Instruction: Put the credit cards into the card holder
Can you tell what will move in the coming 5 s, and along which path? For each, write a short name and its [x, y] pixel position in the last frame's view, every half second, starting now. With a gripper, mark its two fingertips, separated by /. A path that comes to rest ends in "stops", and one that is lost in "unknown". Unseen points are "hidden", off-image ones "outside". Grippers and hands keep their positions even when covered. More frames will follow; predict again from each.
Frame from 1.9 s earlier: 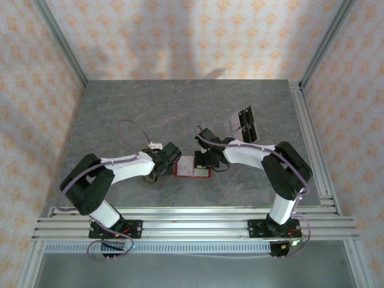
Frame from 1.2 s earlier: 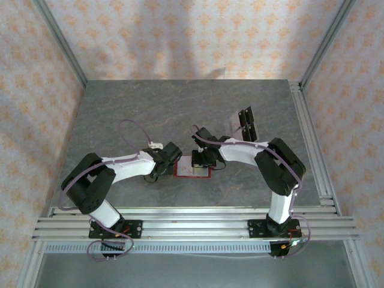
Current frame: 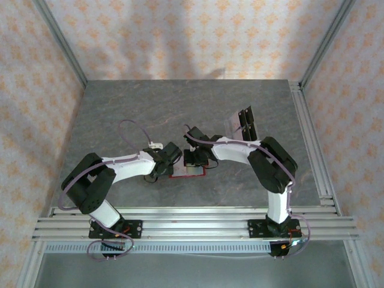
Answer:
robot's left gripper: [144, 167]/[165, 167] [145, 165]/[166, 164] [159, 154]/[181, 155] [165, 158]/[186, 159] [153, 162]/[174, 161] [145, 166]/[166, 166] stops
robot's right gripper: [187, 164]/[187, 164] [199, 165]/[199, 165] [198, 164]/[198, 164] [198, 164]/[198, 164] [201, 164]/[201, 164] [191, 159]/[191, 159] [189, 164]/[189, 164] [191, 165]/[191, 165] [192, 166]/[192, 166] [189, 165]/[189, 165] [187, 166]/[187, 166]

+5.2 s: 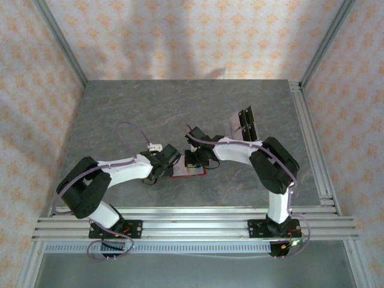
robot's right gripper: [188, 165]/[188, 165] [191, 159]/[191, 159] [186, 160]/[186, 160] [188, 157]/[198, 158] [189, 158]/[199, 158] [189, 157]/[199, 157] [186, 159]/[195, 159] [180, 159]/[189, 160] [178, 161]/[187, 162] [174, 161]/[183, 162] [172, 162]/[181, 163]

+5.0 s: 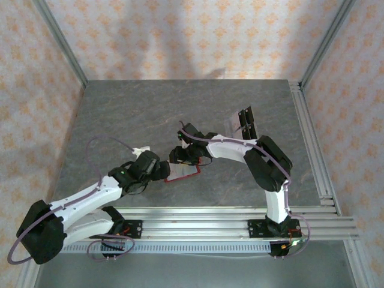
robot's left gripper: [144, 170]/[165, 167] [152, 171]/[173, 169] [155, 175]/[176, 174] [154, 175]/[174, 174] [154, 174]/[175, 173] [147, 169]/[168, 166] [140, 174]/[161, 170] [141, 170]/[162, 165] [144, 166]/[165, 163] [147, 162]/[168, 159] [146, 160]/[167, 158]
robot's right gripper: [172, 162]/[181, 163] [170, 161]/[179, 162] [170, 161]/[179, 162] [171, 155]/[180, 156] [176, 153]/[185, 155] [164, 160]/[173, 162] [162, 158]/[171, 161] [176, 151]/[185, 153] [193, 156]/[203, 157] [193, 136]/[203, 137] [235, 131]/[242, 131]

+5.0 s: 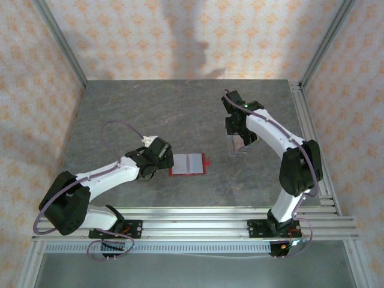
pale pink credit card: [238, 137] [238, 137] [238, 137] [238, 137] [238, 138] [238, 138] [237, 138] [237, 136] [236, 133] [225, 138] [210, 146]
robot's right gripper: [233, 130]/[241, 130] [240, 137]/[246, 136] [240, 138]/[244, 138] [239, 138]/[243, 138] [239, 138]/[242, 137] [239, 137]/[242, 137] [240, 137]/[241, 137] [239, 137]/[239, 137] [238, 133]/[238, 133] [235, 126]/[235, 126] [208, 143]/[208, 143]

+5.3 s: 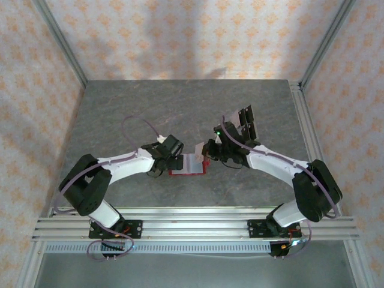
pale pink credit card: [200, 152] [197, 155] [193, 158] [191, 161] [191, 161] [190, 163] [188, 164] stops
robot's left gripper: [156, 161]/[177, 162] [153, 161]/[174, 163] [153, 161]/[174, 163] [153, 162]/[174, 163] [153, 162]/[174, 163] [153, 162]/[174, 163] [152, 162]/[173, 163] [146, 161]/[168, 161] [142, 162]/[163, 162] [140, 165]/[161, 166] [140, 166]/[161, 166]
robot's right gripper: [203, 152]/[203, 152] [198, 156]/[198, 156] [195, 158]/[195, 158] [195, 159]/[195, 159] [196, 161]/[196, 161] [195, 163]/[195, 163] [194, 164]/[194, 164] stops

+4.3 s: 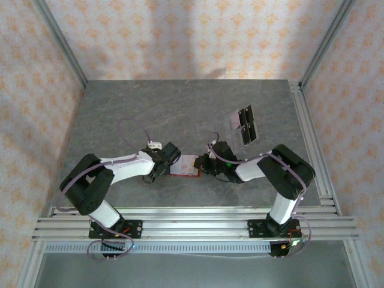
pale pink credit card: [188, 164] [187, 164] [185, 164] [183, 164] [181, 164] [179, 164] stops
robot's right gripper: [193, 164]/[193, 164] [191, 164]/[191, 164] [191, 165]/[191, 165] [189, 164]/[189, 164] [186, 164]/[186, 164] [189, 163]/[194, 164] [194, 162]/[194, 162] [189, 164]/[189, 164] [184, 164]/[184, 164] [182, 162]/[183, 162] [186, 164]/[189, 164]

